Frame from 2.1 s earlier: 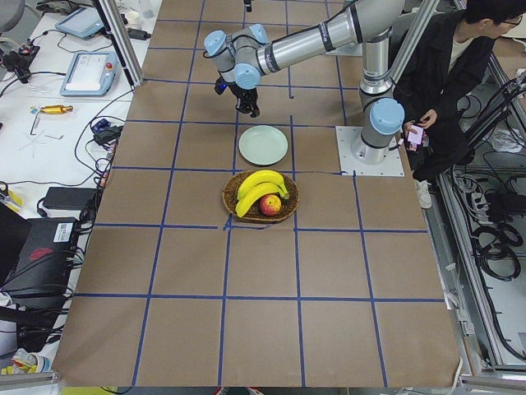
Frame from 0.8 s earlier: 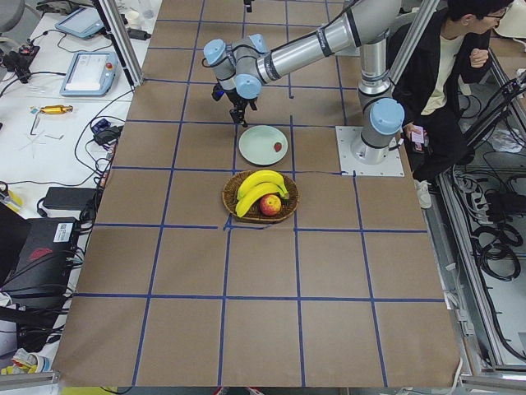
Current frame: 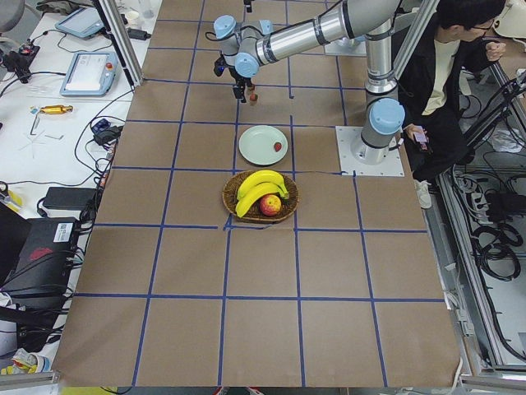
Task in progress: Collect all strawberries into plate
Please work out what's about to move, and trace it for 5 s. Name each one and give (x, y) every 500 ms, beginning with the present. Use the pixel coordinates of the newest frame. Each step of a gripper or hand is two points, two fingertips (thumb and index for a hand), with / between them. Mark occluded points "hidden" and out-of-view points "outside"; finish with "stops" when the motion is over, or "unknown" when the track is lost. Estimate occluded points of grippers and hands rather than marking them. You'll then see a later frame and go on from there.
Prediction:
red strawberry: (253, 97) (253, 97) (253, 97) (253, 97) (252, 95) (249, 92) (252, 107) (257, 126) (266, 142) (273, 153) (272, 153)
human hand on the left: (421, 133)/(414, 141) (418, 134)/(412, 141) (420, 134)/(414, 142) (423, 135)/(417, 143) (425, 136)/(418, 143) (426, 136)/(419, 144) (426, 136)/(418, 144) (424, 135)/(418, 143) (422, 135)/(416, 142) (422, 131)/(415, 138) (425, 118)/(417, 126)
robot's left gripper: (245, 101)/(251, 87) (246, 102)/(253, 88) (249, 103)/(255, 89) (254, 104)/(259, 91) (256, 103)/(259, 96) (252, 97)/(254, 92) (250, 107)/(252, 102) (256, 130)/(259, 125) (261, 140)/(265, 134) (256, 137)/(264, 121) (247, 116)/(253, 99)

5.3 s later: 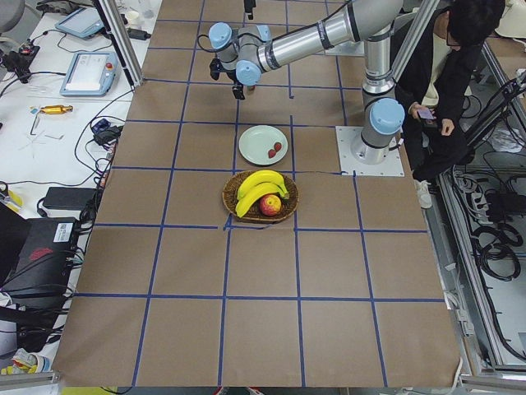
red strawberry: (251, 86) hidden hidden hidden hidden hidden (248, 112) (255, 128) (256, 132) stops
human hand on the right: (443, 127)/(442, 134) (440, 128)/(438, 135) (436, 129)/(434, 136) stops
robot's left gripper: (244, 101)/(246, 84) (248, 93)/(248, 75) (252, 93)/(251, 76) (254, 93)/(253, 80) (253, 90)/(253, 84) (246, 91)/(246, 86) (249, 116)/(251, 111) (258, 136)/(260, 130) (254, 138)/(261, 126) (243, 119)/(251, 105) (241, 95)/(246, 81)
robot's right gripper: (252, 21)/(255, 10) (252, 20)/(255, 8) (253, 19)/(255, 7) (253, 19)/(256, 8) (253, 20)/(256, 8) (252, 20)/(255, 8) (252, 20)/(255, 8) (252, 20)/(255, 8) (252, 19)/(255, 7) (253, 19)/(256, 6) (252, 10)/outside

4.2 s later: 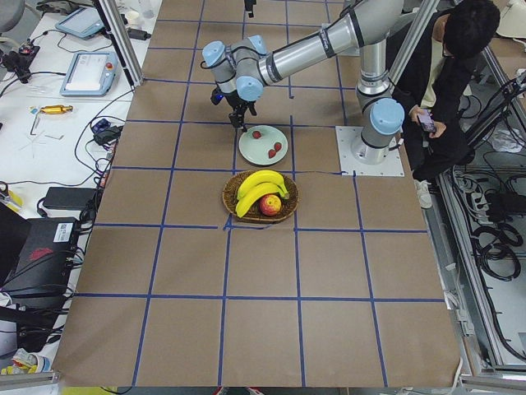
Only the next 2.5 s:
robot's left gripper: (247, 133)/(256, 118) (242, 106)/(249, 92) (241, 87)/(244, 72) (245, 79)/(246, 64) (248, 75)/(250, 60) (247, 73)/(248, 57)
robot's right gripper: (252, 19)/(255, 7) (253, 16)/(256, 4) (251, 6)/outside (251, 1)/outside stops

